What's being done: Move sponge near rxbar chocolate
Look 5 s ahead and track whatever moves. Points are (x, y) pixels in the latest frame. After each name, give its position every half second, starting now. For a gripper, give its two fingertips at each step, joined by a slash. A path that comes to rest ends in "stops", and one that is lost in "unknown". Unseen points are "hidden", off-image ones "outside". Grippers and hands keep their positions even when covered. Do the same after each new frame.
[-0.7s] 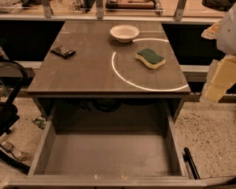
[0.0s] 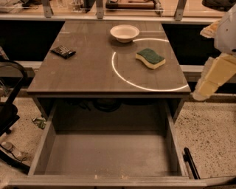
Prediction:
green and yellow sponge: (150, 59) (150, 59) (150, 59) (150, 59) (150, 59) (150, 59) (150, 59) (150, 59) (149, 58) (148, 56) (146, 53)
robot gripper with yellow fingers: (196, 97)/(201, 33) (179, 83)/(198, 34) (173, 78)/(197, 35) (162, 74)/(185, 37) (156, 72)/(179, 41) (152, 72)/(175, 45) (149, 71)/(171, 49) (143, 68)/(159, 52) (143, 66)/(156, 52) (143, 62)/(153, 51) (142, 59)/(152, 47)

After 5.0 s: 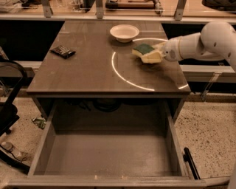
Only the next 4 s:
green and yellow sponge: (146, 53) (133, 44) (121, 35) (97, 48) (73, 60) (59, 61) (52, 64) (51, 66) (50, 67)
robot gripper with yellow fingers: (142, 59)/(152, 47) (129, 50)/(137, 37) (117, 41)/(122, 27) (94, 54)/(101, 40) (71, 67)/(80, 53) (58, 68)/(66, 53) (52, 70)/(59, 56) (51, 72)/(57, 58) (49, 73)/(56, 59)

